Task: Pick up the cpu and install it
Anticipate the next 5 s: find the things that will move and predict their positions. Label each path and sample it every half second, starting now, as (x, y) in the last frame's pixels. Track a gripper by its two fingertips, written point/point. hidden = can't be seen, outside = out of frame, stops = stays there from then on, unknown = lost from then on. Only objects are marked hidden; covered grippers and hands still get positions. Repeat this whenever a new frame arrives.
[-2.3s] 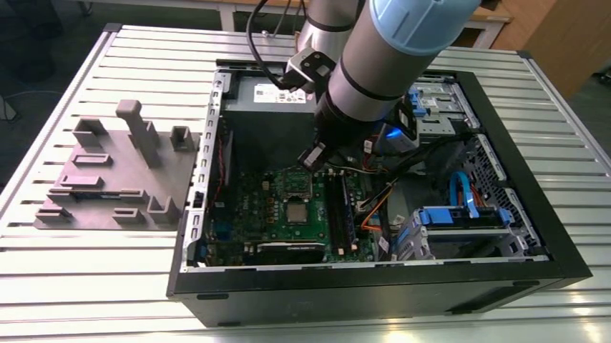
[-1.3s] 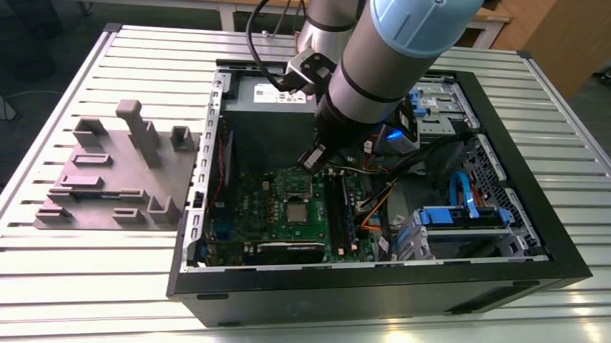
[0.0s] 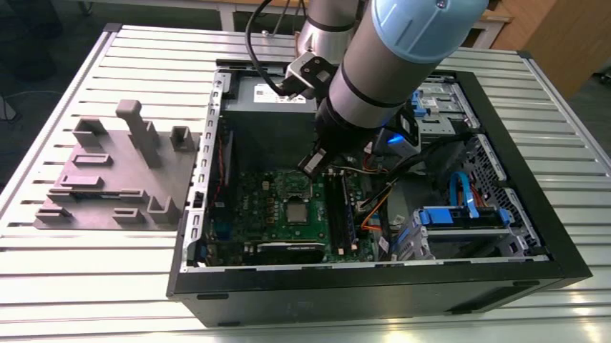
metal CPU socket load plate: (296, 188) (296, 189) (296, 192) (296, 198) (296, 204) (297, 210) stops
gripper: (317, 170)/(317, 170) (317, 173)/(317, 173) (317, 175)/(316, 176) (316, 177)/(316, 177) (316, 178)/(316, 178) (316, 179)/(316, 179) (310, 179)/(310, 180) (304, 181)/(304, 181) stops

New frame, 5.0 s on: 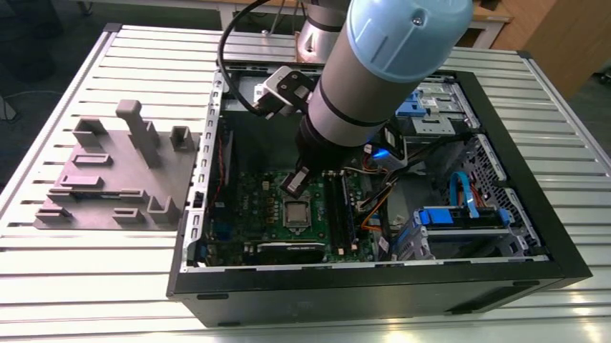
gripper: (302, 184)/(302, 185) (303, 184)/(303, 184) (304, 183)/(304, 184) (310, 184)/(310, 184) (313, 185)/(313, 185) (312, 185)/(311, 186) (315, 182)/(315, 183) (318, 177)/(318, 177) (318, 170)/(318, 170) (320, 168)/(320, 168) (323, 166)/(323, 166)

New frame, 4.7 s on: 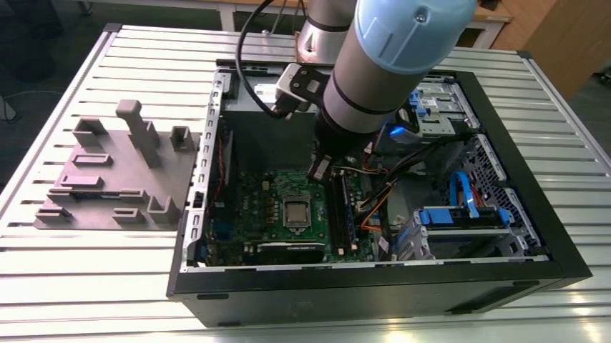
gripper: (322, 167)/(322, 167) (324, 165)/(323, 166) (323, 163)/(323, 163) (322, 163)/(322, 164) (321, 164)/(321, 164) (321, 165)/(321, 165) (321, 168)/(321, 168) (320, 171)/(320, 171) (318, 173)/(318, 173) (317, 176)/(317, 177) (317, 179)/(317, 179)

